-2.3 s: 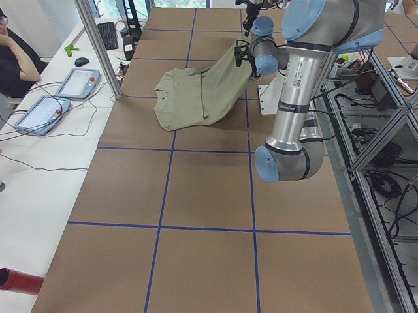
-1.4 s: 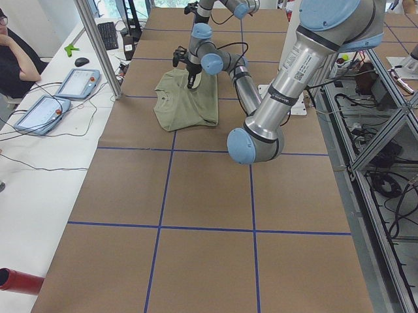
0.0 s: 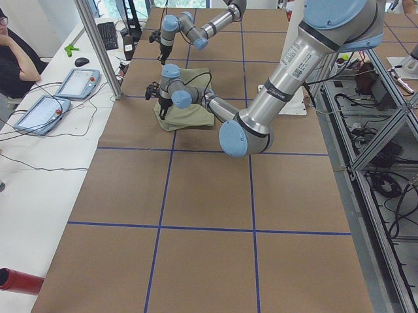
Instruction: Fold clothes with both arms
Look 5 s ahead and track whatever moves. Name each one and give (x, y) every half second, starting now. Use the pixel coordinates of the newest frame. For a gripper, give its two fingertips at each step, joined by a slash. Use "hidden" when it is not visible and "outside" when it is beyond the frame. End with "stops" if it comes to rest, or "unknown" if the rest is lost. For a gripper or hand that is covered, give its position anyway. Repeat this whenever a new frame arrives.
olive green shirt: (184, 98) (184, 98) (184, 98) (184, 98) (183, 99) (181, 100) (180, 100) (177, 103) (172, 111) (166, 119) (163, 123)
robot's left gripper: (163, 119)/(163, 119) (160, 122)/(162, 117) (173, 118)/(177, 105) (204, 117)/(207, 104) (209, 126)/(211, 115) (209, 127)/(210, 118) (209, 122)/(209, 122) (187, 129)/(188, 128) (153, 145)/(153, 144) (128, 150)/(129, 149) (127, 146)/(135, 137)
robot's right gripper: (163, 64)/(163, 64) (162, 67)/(164, 65) (166, 64)/(170, 58) (169, 62)/(174, 55) (169, 62)/(174, 55) (170, 62)/(174, 55) (169, 62)/(174, 55) (169, 62)/(174, 55) (170, 62)/(174, 55) (169, 63)/(173, 56) (163, 71)/(167, 63)

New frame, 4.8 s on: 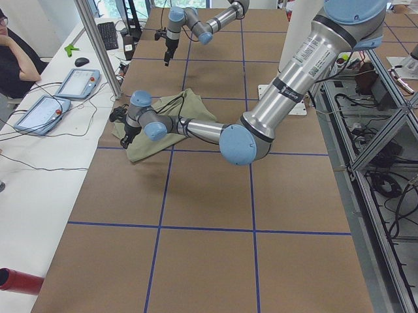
olive green shirt: (163, 123) (163, 123) (163, 123) (163, 123) (163, 123) (163, 123) (163, 123) (163, 123) (173, 116) (189, 105) (197, 99)
robot's left gripper: (126, 148)/(130, 143) (129, 145)/(139, 133) stops
robot's right gripper: (166, 66)/(171, 59) (160, 79)/(164, 72) (162, 93)/(165, 86) (165, 100)/(166, 94) (165, 100)/(166, 95) (165, 100)/(166, 96) (166, 100)/(166, 96) (166, 99)/(166, 98) (175, 93)/(175, 92) (198, 83)/(198, 82) (212, 74)/(212, 74)

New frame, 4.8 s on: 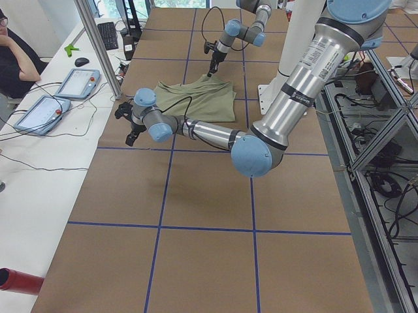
robot's left gripper: (131, 145)/(141, 132) (131, 145)/(141, 132) (132, 144)/(142, 132) (133, 145)/(143, 132) (133, 145)/(143, 132) (134, 145)/(144, 132) (134, 146)/(144, 133) (134, 145)/(144, 132) (134, 144)/(144, 132) (135, 142)/(145, 129) (161, 125)/(166, 110)
robot's right gripper: (208, 76)/(208, 76) (212, 73)/(212, 73) (210, 75)/(210, 69) (211, 78)/(211, 69) (217, 85)/(216, 76) (218, 84)/(217, 81) (218, 82)/(218, 82) (216, 74)/(216, 74) (216, 73)/(216, 72) (208, 72)/(207, 64) (205, 70)/(206, 63)

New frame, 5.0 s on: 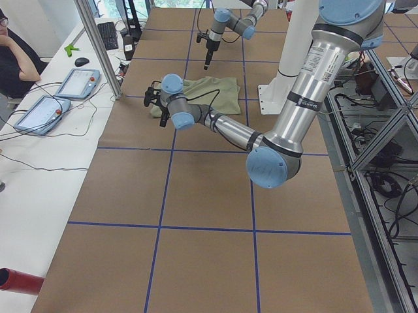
robot's left gripper: (164, 124)/(169, 109) (209, 110)/(208, 94) (232, 107)/(228, 93) (237, 112)/(233, 99) (238, 114)/(233, 101) (237, 113)/(233, 103) (237, 112)/(233, 102) (238, 113)/(235, 103) (239, 115)/(236, 105) (239, 114)/(237, 106) (239, 109)/(239, 109)
robot's right gripper: (205, 69)/(207, 63) (214, 65)/(217, 63) stops

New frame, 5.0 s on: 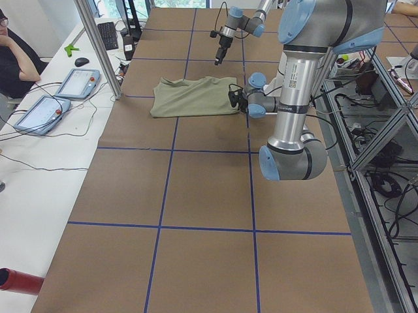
olive green shirt: (196, 96) (196, 96) (196, 96) (195, 96) (195, 96) (195, 96) (201, 95) (206, 93) (211, 92) (207, 94) (203, 96)
robot's left gripper: (239, 109)/(239, 109) (239, 108)/(239, 107) (239, 103)/(239, 103) (240, 101)/(240, 100) (240, 101)/(240, 100) (240, 101)/(240, 100) (240, 98)/(240, 98) (247, 82)/(247, 81) (238, 77)/(238, 77) (215, 88)/(215, 88) (202, 94)/(202, 94)
robot's right gripper: (216, 65)/(219, 64) (217, 70)/(225, 69) (223, 80)/(232, 78) (226, 84)/(234, 81) (225, 85)/(233, 82) (225, 85)/(228, 85) (225, 82)/(226, 81) (234, 60)/(234, 60) (233, 59)/(233, 59) (216, 68)/(217, 68) (196, 79)/(196, 78)

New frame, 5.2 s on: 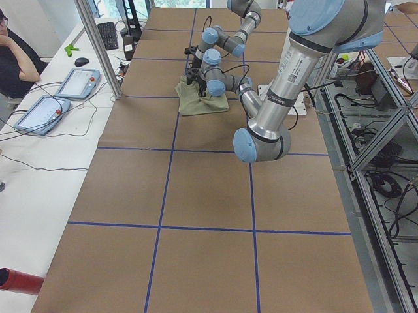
robot's left gripper: (200, 95)/(200, 94) (193, 99)/(193, 98) (192, 104)/(192, 104) (191, 105)/(191, 104) (190, 106)/(190, 102) (182, 112)/(185, 99) (179, 113)/(184, 101) (179, 113)/(184, 101) (180, 112)/(184, 99) (182, 111)/(185, 97) (197, 110)/(199, 97)
robot's right gripper: (190, 82)/(191, 82) (185, 83)/(185, 83) (184, 82)/(184, 82) (182, 81)/(183, 81) (179, 81)/(184, 78) (185, 82)/(192, 77) (203, 93)/(206, 85) (193, 93)/(195, 84) (173, 86)/(176, 76) (158, 71)/(160, 60) (158, 63)/(160, 54)

